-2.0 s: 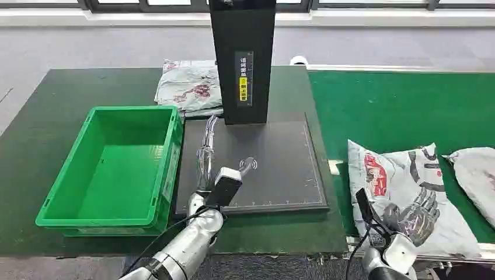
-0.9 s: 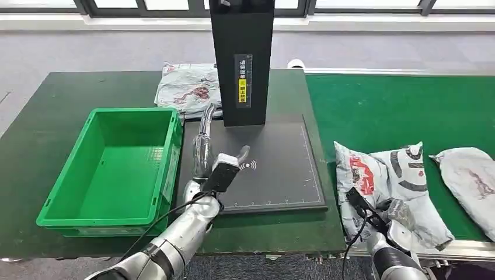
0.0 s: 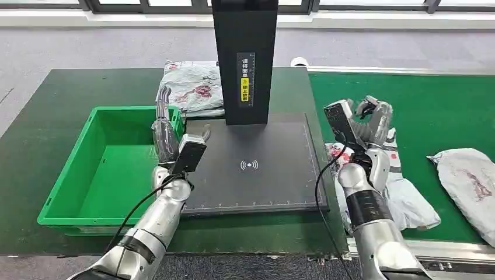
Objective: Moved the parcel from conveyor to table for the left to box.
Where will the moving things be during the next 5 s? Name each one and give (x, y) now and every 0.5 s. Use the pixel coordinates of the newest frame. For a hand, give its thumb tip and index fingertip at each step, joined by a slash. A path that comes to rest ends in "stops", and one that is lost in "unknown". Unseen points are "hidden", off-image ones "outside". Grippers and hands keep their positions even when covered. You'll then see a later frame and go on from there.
grey parcel bag with black lettering: (378, 184) (376, 185) (375, 186) (374, 186) (373, 185) (372, 182) (373, 163) (356, 152) (308, 147) (231, 153) (233, 161)
oblong grey parcel bag with dark red mark: (472, 190) (468, 191) (466, 192) (463, 192) (460, 194) (457, 194) (455, 195) (453, 196) (449, 196) (446, 197) (442, 197)
wide grey parcel bag with red print and line: hidden hidden hidden hidden (493, 152) (491, 156) (490, 157) (489, 159) (488, 163) (487, 165) (485, 168)
left robot hand: (208, 126)/(167, 87) (210, 131)/(166, 93) (209, 139)/(165, 103) (209, 145)/(167, 109) (211, 148)/(172, 110) (213, 150)/(176, 111) (211, 151)/(172, 112) (212, 150)/(172, 112) (212, 146)/(174, 109) (208, 146)/(172, 108) (204, 149)/(166, 110)
right robot hand: (350, 101)/(368, 97) (282, 111)/(298, 102) (295, 126)/(313, 112) (344, 144)/(367, 127) (358, 159)/(377, 149) (357, 181)/(371, 173) (366, 150)/(378, 138) (370, 128)/(382, 112) (310, 112)/(313, 96) (241, 115)/(243, 98) (243, 126)/(247, 106)

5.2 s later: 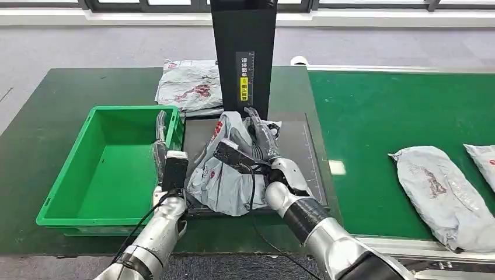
grey parcel bag with black lettering: (234, 164) (242, 171) (249, 177) (257, 184) (237, 152) (204, 108) (190, 97) (188, 97) (161, 127) (143, 149) (138, 152)
oblong grey parcel bag with dark red mark: (441, 197) (437, 197) (434, 197) (430, 197) (426, 197) (423, 197) (419, 197) (416, 197) (411, 198) (406, 198) (402, 198)
wide grey parcel bag with red print and line: (485, 169) (484, 171) (483, 174) (482, 176) (480, 179) (479, 180) (478, 182) (478, 184) (476, 186) (474, 188) (472, 189)
green plastic bin: (114, 169) (114, 169) (114, 169) (114, 169) (114, 169) (114, 169) (114, 169) (114, 169) (107, 175) (101, 178) (101, 179)
left robot hand: (203, 150)/(164, 111) (222, 161)/(197, 128) (241, 172)/(230, 145) (261, 183)/(263, 162) (238, 148)/(231, 125) (197, 96)/(183, 71) (176, 84)/(162, 56) (174, 84)/(161, 56) (145, 135)/(129, 113) (125, 167)/(103, 141) (116, 161)/(85, 126)
right robot hand: (244, 130)/(248, 109) (270, 133)/(277, 111) (297, 135)/(305, 113) (323, 138)/(333, 114) (326, 150)/(336, 128) (334, 158)/(344, 137) (337, 159)/(347, 138) (338, 159)/(348, 138) (344, 170)/(354, 152) (352, 180)/(362, 163) (355, 181)/(366, 163)

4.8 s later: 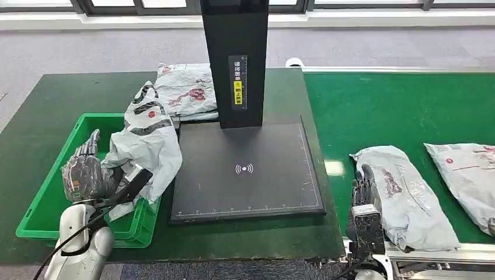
grey parcel bag with black lettering: (143, 151) (130, 155) (112, 149) (111, 159) (109, 169) (108, 179) stops
oblong grey parcel bag with dark red mark: (404, 198) (401, 198) (396, 198) (392, 198) (388, 198) (384, 198) (379, 198) (375, 198) (371, 198) (367, 196) (362, 194)
wide grey parcel bag with red print and line: (473, 189) (471, 190) (469, 191) (467, 191) (465, 192) (463, 192) (461, 192) (458, 192) (455, 193) (451, 194) (448, 195)
left robot hand: (124, 166)/(97, 130) (104, 155)/(67, 119) (68, 128)/(24, 85) (100, 125)/(57, 81) (131, 122)/(90, 78) (162, 118)/(124, 74) (198, 133)/(166, 89) (233, 147)/(208, 105) (261, 158)/(242, 116) stops
right robot hand: (356, 182)/(366, 165) (355, 179)/(365, 161) (364, 182)/(377, 163) (368, 180)/(388, 163) (371, 179)/(399, 163) (374, 177)/(409, 162) (373, 191)/(408, 177) (372, 205)/(406, 191) (371, 216)/(403, 202) (372, 215)/(397, 204) (373, 214)/(391, 205)

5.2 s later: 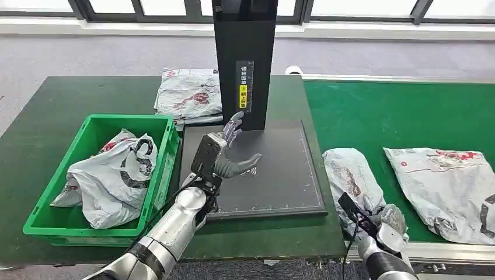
oblong grey parcel bag with dark red mark: (360, 193) (355, 152) (330, 142) (286, 158) (239, 189) (236, 191) (234, 190) (235, 189) (234, 188) (224, 189) (190, 128)
wide grey parcel bag with red print and line: (446, 195) (449, 195) (448, 195) (445, 195) (442, 195) (437, 195) (433, 195) (428, 195) (424, 196) (422, 196) (419, 194)
left robot hand: (261, 155)/(242, 113) (246, 154)/(222, 115) (243, 150)/(218, 112) (248, 144)/(221, 107) (245, 140)/(219, 104) (245, 142)/(220, 105) (251, 155)/(228, 113) (248, 175)/(236, 131) (244, 190)/(241, 162) (237, 191)/(235, 171) (183, 133)/(174, 112)
right robot hand: (374, 214)/(389, 206) (371, 178)/(388, 162) (350, 161)/(366, 142) (311, 161)/(323, 145) (258, 180)/(266, 169) (262, 180)/(274, 163) (312, 159)/(335, 135) (342, 158)/(353, 136) (340, 156)/(349, 136) (344, 161)/(353, 141) (356, 167)/(363, 149)

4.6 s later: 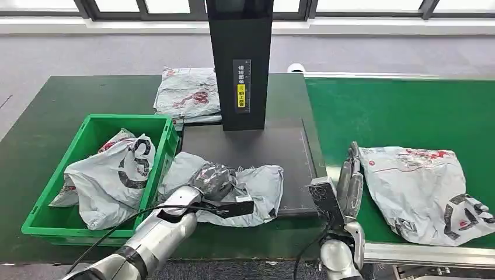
oblong grey parcel bag with dark red mark: (222, 190) (182, 112) (135, 129) (103, 143) stops
wide grey parcel bag with red print and line: (422, 196) (418, 194) (414, 193) (410, 192) (405, 192) (402, 192) (398, 192) (396, 191) (392, 191) (387, 189) (382, 187)
left robot hand: (235, 191)/(234, 172) (169, 118)/(159, 97) (146, 129)/(132, 107) (131, 142)/(118, 118) (128, 135)/(94, 109) (124, 124)/(78, 97) (193, 140)/(166, 100) (232, 155)/(215, 109) (241, 162)/(224, 116) (241, 164)/(224, 117) (238, 165)/(221, 119)
right robot hand: (346, 162)/(354, 142) (358, 169)/(365, 150) (356, 170)/(363, 151) (353, 170)/(360, 151) (353, 172)/(358, 153) (362, 173)/(374, 155) (367, 189)/(396, 172) (383, 215)/(415, 198) (395, 223)/(418, 208) (394, 218)/(411, 209) (388, 216)/(404, 208)

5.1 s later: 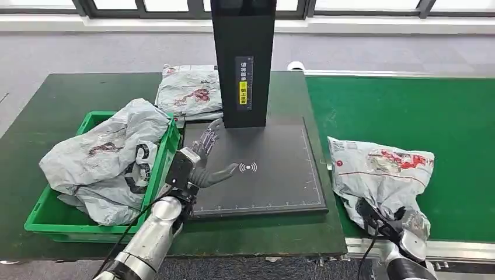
wide grey parcel bag with red print and line: (381, 186) (333, 77) (308, 80) (296, 92) (272, 130) (256, 147) (247, 158) (265, 164) (265, 167) (277, 177) (278, 178)
left robot hand: (237, 166)/(220, 120) (225, 149)/(203, 104) (223, 144)/(199, 102) (220, 142)/(194, 103) (216, 138)/(190, 100) (216, 135)/(189, 95) (215, 132)/(187, 90) (219, 140)/(186, 87) (248, 170)/(233, 116) (261, 197)/(267, 162) (256, 198)/(258, 175)
right robot hand: (387, 216)/(403, 207) (348, 107)/(364, 101) (319, 103)/(333, 91) (296, 114)/(308, 100) (260, 152)/(268, 139) (251, 180)/(259, 166) (241, 199)/(256, 180) (292, 169)/(302, 138) (296, 159)/(300, 137) (339, 163)/(359, 119) (345, 155)/(372, 117)

